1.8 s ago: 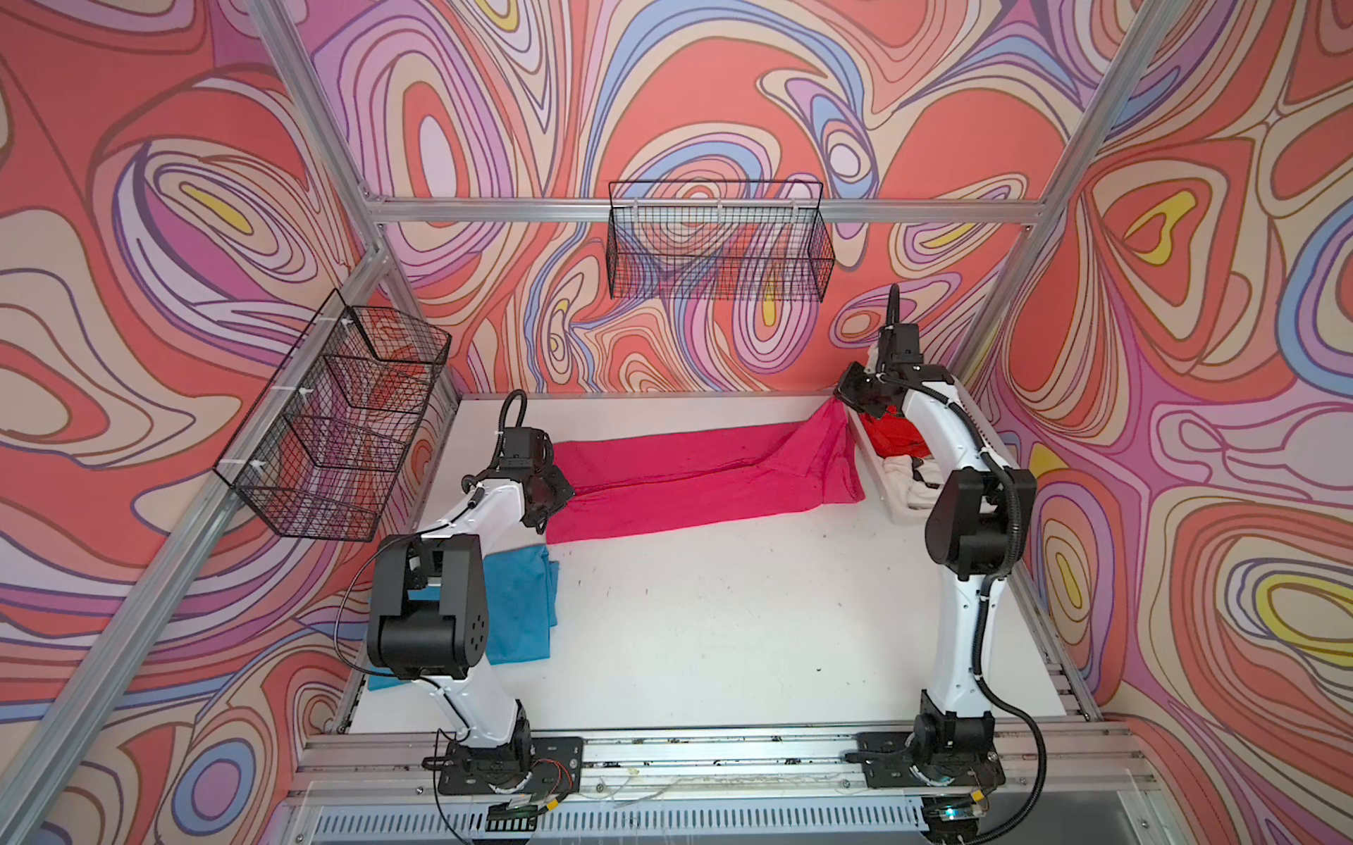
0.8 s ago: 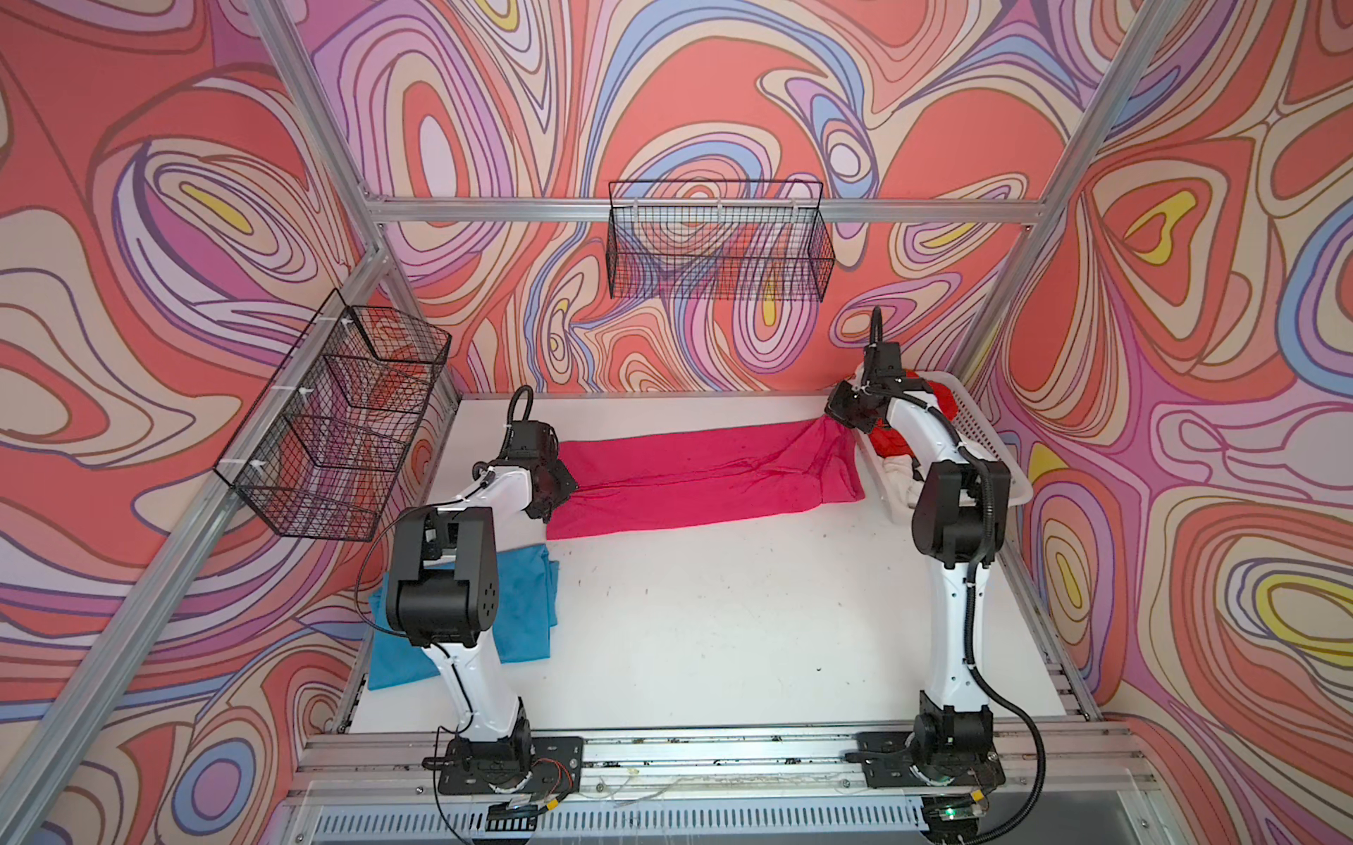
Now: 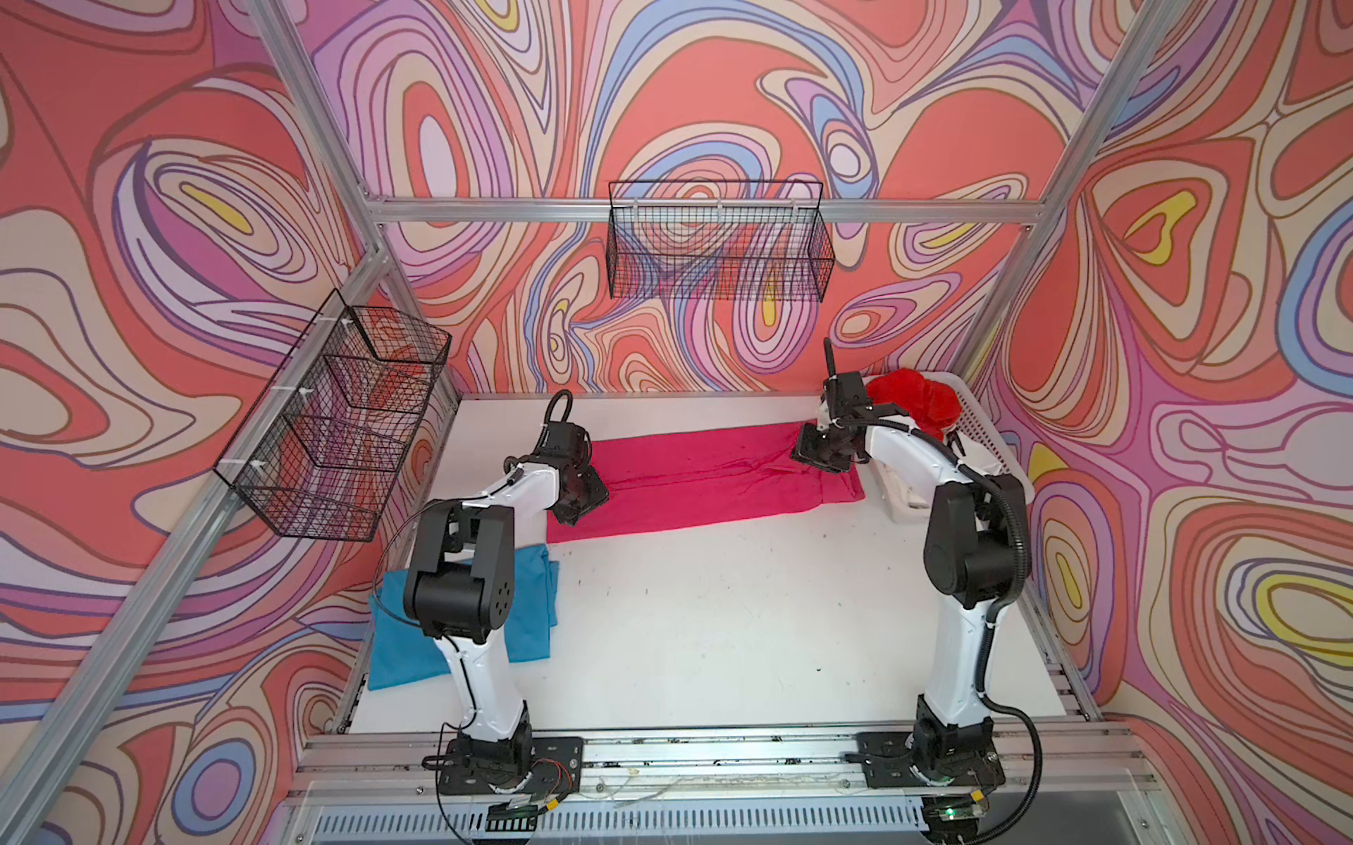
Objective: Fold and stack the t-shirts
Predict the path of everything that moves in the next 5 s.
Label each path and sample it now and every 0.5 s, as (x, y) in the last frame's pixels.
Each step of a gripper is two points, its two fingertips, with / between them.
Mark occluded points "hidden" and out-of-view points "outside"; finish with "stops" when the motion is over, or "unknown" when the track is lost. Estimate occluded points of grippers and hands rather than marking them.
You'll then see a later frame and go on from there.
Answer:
pink t-shirt: (704, 477) (701, 477) (690, 477) (674, 476) (668, 475) (674, 480) (675, 490) stops
robot's left gripper: (587, 507)/(602, 497) (576, 504)/(585, 498) (561, 495)/(568, 491) (539, 492)/(545, 488) (539, 492)/(545, 488) (539, 492)/(544, 489) (538, 496)/(545, 492) (557, 503)/(576, 492) (560, 524)/(573, 516) (544, 513)/(553, 507) (544, 513)/(553, 507)
robot's right gripper: (792, 455)/(811, 461) (795, 484)/(814, 489) (781, 491)/(800, 495) (799, 488)/(821, 491) (805, 514)/(813, 515) (837, 525)/(838, 525) (849, 533)/(859, 536) (832, 527)/(852, 532) (822, 544)/(839, 549) (832, 501)/(841, 505) (811, 497)/(813, 498)

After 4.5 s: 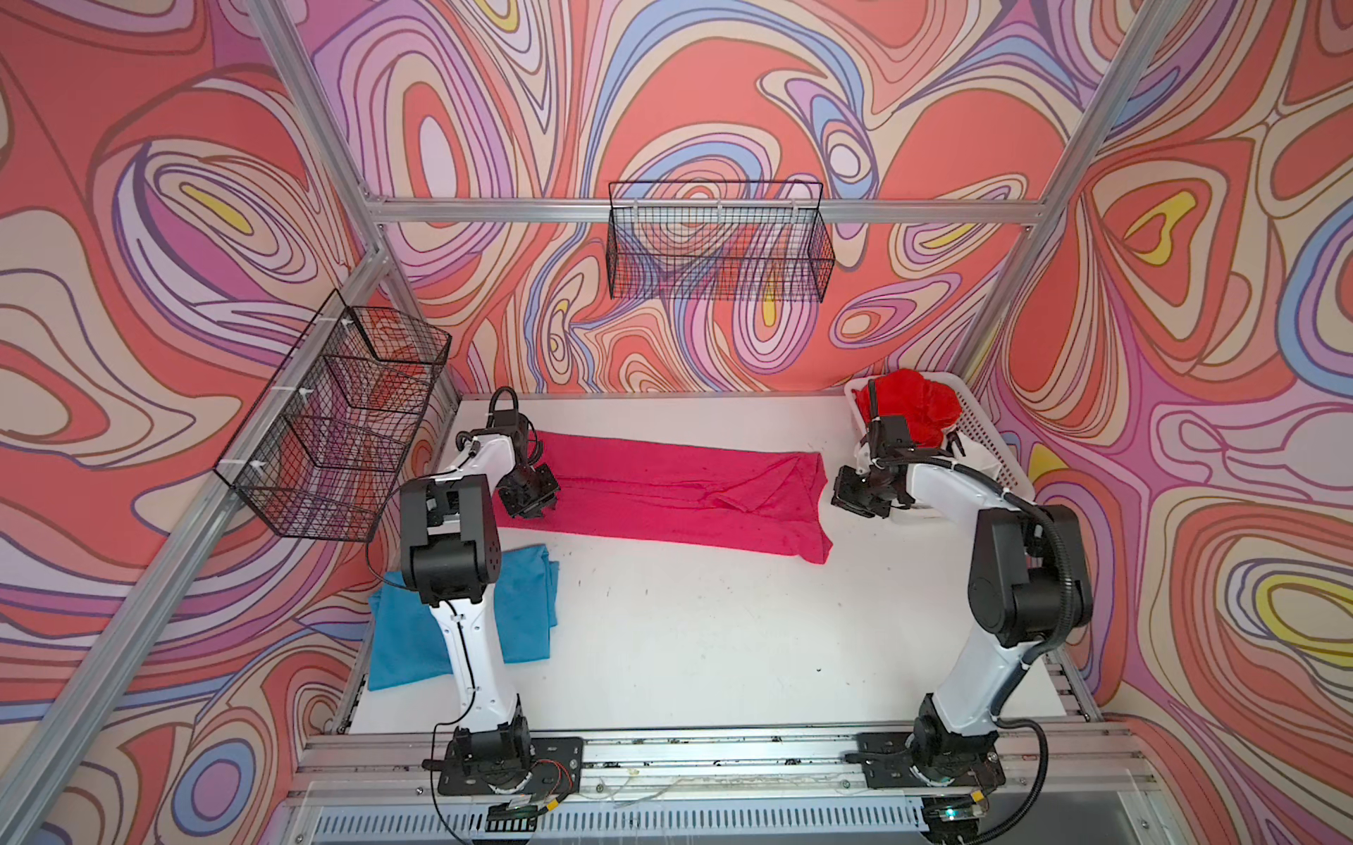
robot's right gripper: (832, 501)/(841, 505) (811, 497)/(813, 498) (815, 500)/(815, 500) (834, 502)/(835, 502) (810, 501)/(821, 504) (809, 503)/(821, 505) (817, 504)/(818, 504) (816, 523)/(829, 526) (822, 542)/(836, 546) (824, 544)/(825, 544) (849, 539)/(850, 539)

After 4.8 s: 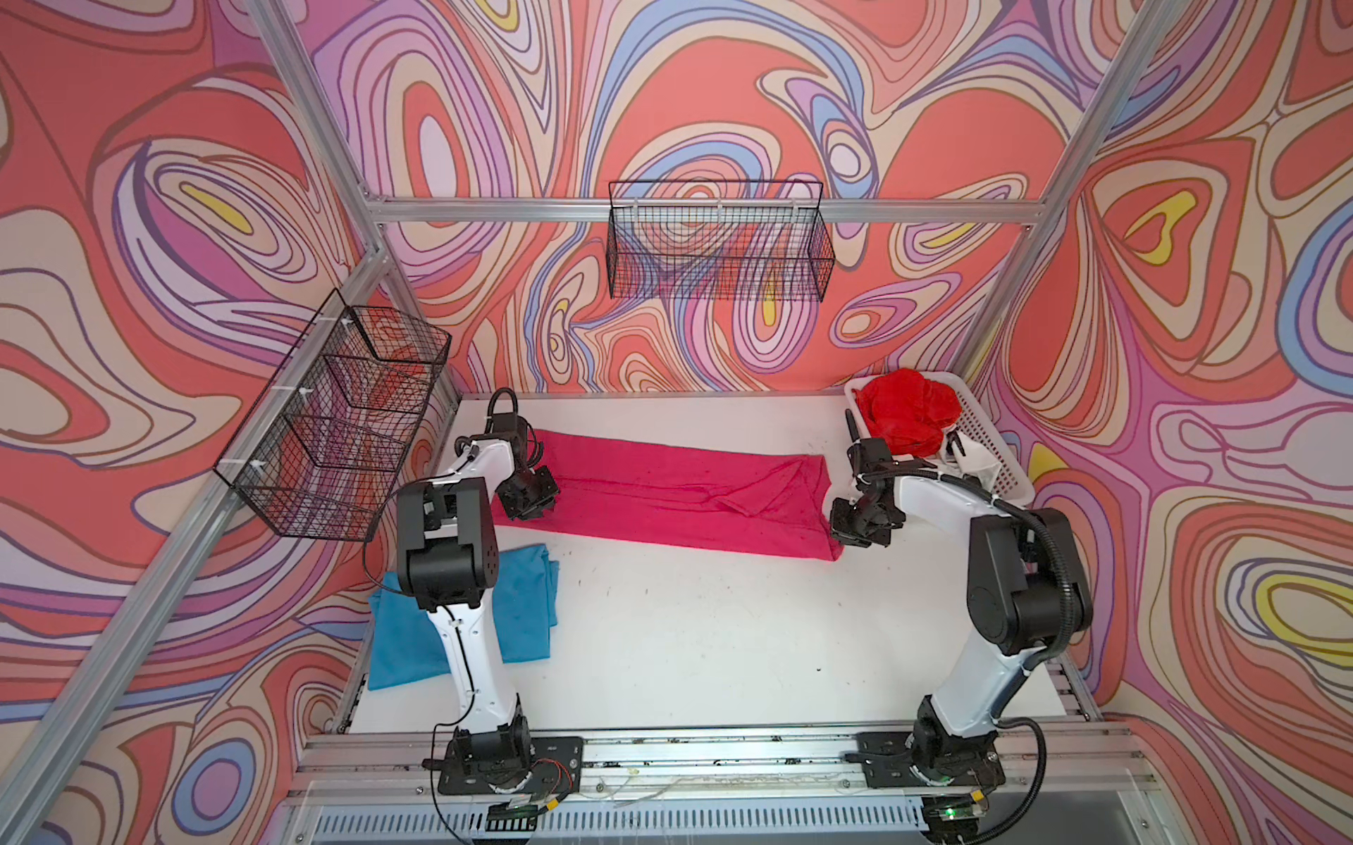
pink t-shirt: (670, 494) (671, 497) (672, 499) (672, 501) (672, 501) (672, 501) (673, 500) (674, 499) (680, 492) (689, 482) (707, 512)
robot's left gripper: (544, 514)/(552, 509) (548, 517)/(556, 512) (550, 517)/(563, 510) (550, 518)/(565, 509) (550, 518)/(565, 509) (550, 518)/(565, 510) (551, 520)/(566, 511) (555, 496)/(572, 486) (558, 459)/(575, 450) (571, 480)/(586, 473) (623, 544)/(637, 536)
robot's right gripper: (842, 541)/(843, 541) (850, 552)/(857, 554) (784, 505)/(803, 511) (735, 516)/(757, 527) (733, 511)/(752, 523) (723, 492)/(736, 500) (713, 467)/(734, 475) (759, 494)/(782, 500) (772, 442)/(794, 446) (761, 495)/(786, 500) (768, 437)/(790, 441)

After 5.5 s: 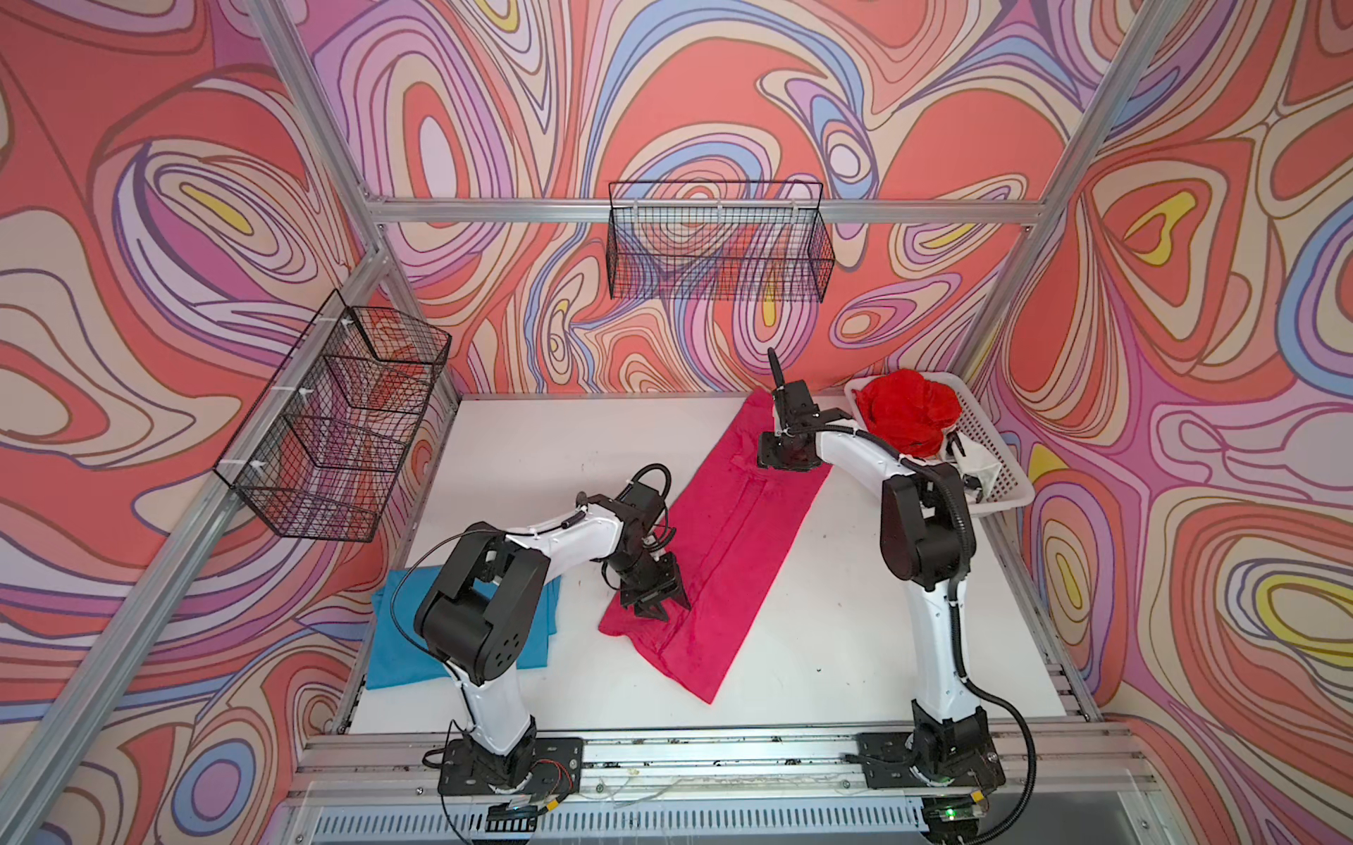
pink t-shirt: (725, 543) (723, 536) (727, 532) (732, 537) (734, 539) (734, 539) (734, 539) (734, 539) (734, 522) (734, 492) (733, 481)
robot's left gripper: (669, 617)/(689, 606) (646, 584)/(666, 577) (678, 633)/(695, 629) (675, 642)/(704, 634) (654, 677)/(677, 669) (662, 672)/(682, 667) (645, 667)/(665, 663) (663, 668)/(671, 666) (682, 635)/(683, 635) (691, 527)/(691, 526) (690, 492)/(690, 492)
robot's right gripper: (759, 458)/(784, 460) (749, 456)/(773, 457) (725, 450)/(748, 448) (765, 503)/(796, 504) (789, 660)/(821, 667) (788, 674)/(813, 682) (790, 675)/(803, 679) (794, 676)/(795, 677) (789, 641)/(790, 641) (789, 544)/(790, 544) (784, 496)/(784, 497)

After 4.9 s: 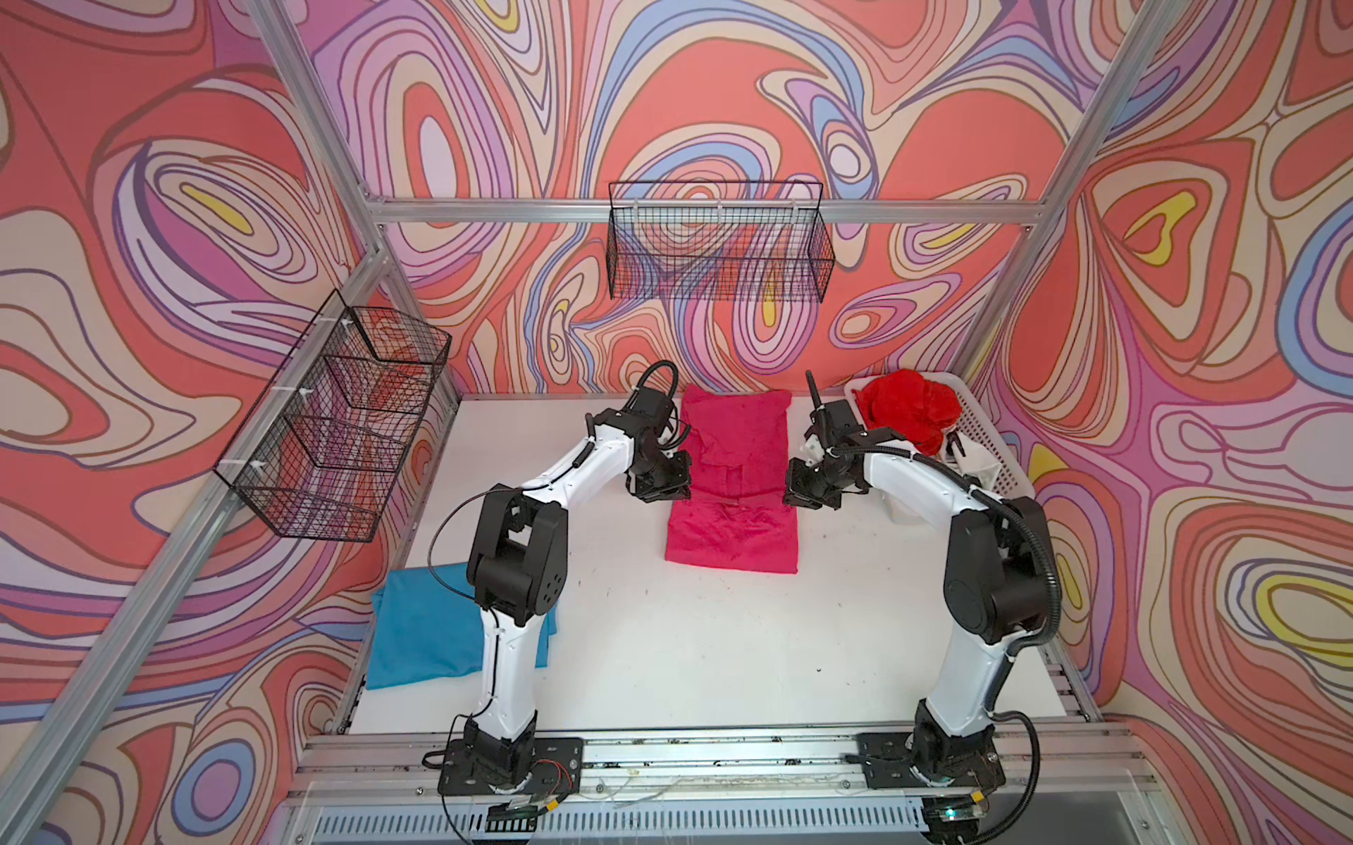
pink t-shirt: (734, 482) (732, 476) (733, 475) (734, 475) (734, 476) (733, 487) (731, 524) stops
robot's left gripper: (689, 495)/(689, 495) (689, 484)/(689, 484) (691, 483)/(691, 483) (673, 478)/(689, 474) (691, 507)/(707, 503) (691, 554)/(704, 551) (692, 630)/(707, 628) (662, 646)/(685, 641) (661, 646)/(681, 641) (671, 645)/(681, 643) (676, 628)/(676, 628)
robot's right gripper: (784, 499)/(785, 500) (781, 479)/(781, 479) (780, 480)/(781, 480) (775, 471)/(791, 477) (755, 509)/(771, 515) (762, 542)/(779, 547) (775, 604)/(793, 608) (801, 631)/(827, 638) (797, 635)/(817, 641) (802, 636)/(806, 638) (805, 624)/(806, 624)

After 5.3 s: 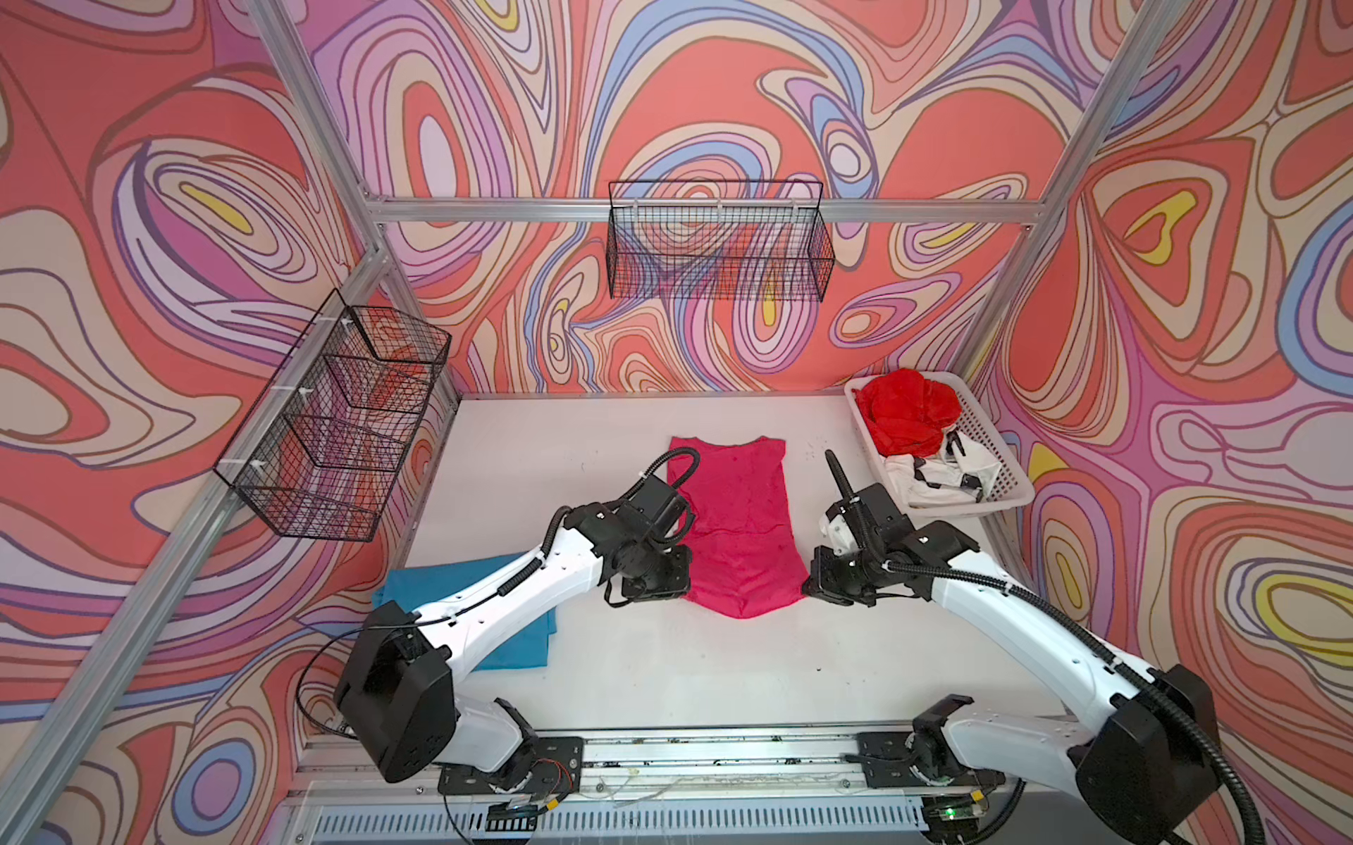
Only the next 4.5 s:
pink t-shirt: (734, 526) (732, 499) (724, 484) (731, 478) (731, 475) (731, 510) (729, 561) (727, 581) stops
robot's left gripper: (683, 590)/(684, 590) (683, 499)/(683, 499) (686, 437)/(686, 436) (690, 437)/(690, 437) (671, 450)/(691, 443) (699, 522)/(709, 519) (690, 613)/(711, 608) (669, 514)/(688, 509) (661, 535)/(681, 530) (657, 544)/(668, 542)
robot's right gripper: (804, 590)/(804, 590) (796, 503)/(797, 503) (777, 450)/(778, 451) (780, 441)/(781, 441) (771, 445)/(792, 455) (751, 511)/(770, 517) (757, 580)/(781, 587) (757, 507)/(779, 511) (765, 524)/(784, 526) (776, 528)/(779, 528)

